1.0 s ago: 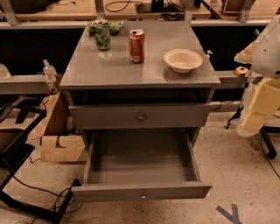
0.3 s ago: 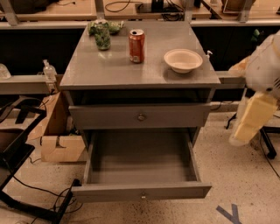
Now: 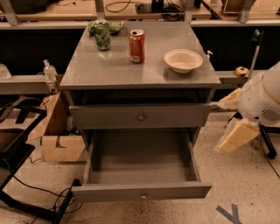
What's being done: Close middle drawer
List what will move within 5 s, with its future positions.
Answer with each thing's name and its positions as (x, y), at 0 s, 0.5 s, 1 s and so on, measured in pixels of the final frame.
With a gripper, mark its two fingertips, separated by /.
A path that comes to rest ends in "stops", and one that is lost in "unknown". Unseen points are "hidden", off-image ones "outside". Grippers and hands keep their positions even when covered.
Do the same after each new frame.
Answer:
gray wooden drawer with knob: (142, 163) (142, 163) (142, 163) (142, 163) (142, 163) (142, 163) (142, 163) (142, 162) (142, 158) (142, 155) (142, 152)
robot gripper with yellow fingers: (217, 105)/(220, 150) (200, 153)/(199, 169) (190, 182)/(190, 186) (189, 182)/(189, 186) (188, 189)/(187, 195) (185, 200)/(183, 207) (181, 204)/(178, 211) (170, 200)/(170, 204) (165, 193)/(166, 198) (163, 188)/(164, 192) (161, 183)/(162, 186)

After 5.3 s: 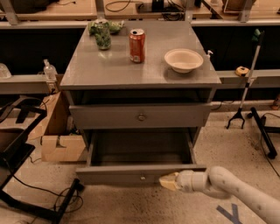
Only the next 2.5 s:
gray wooden drawer with knob: (141, 150) (141, 144) (141, 139) (141, 134) (140, 131) (140, 129)
robot gripper with yellow fingers: (159, 179)/(161, 182) (156, 171)/(157, 174) (153, 163)/(154, 166) (151, 157)/(152, 160) (150, 152)/(150, 155) (149, 150)/(150, 153)

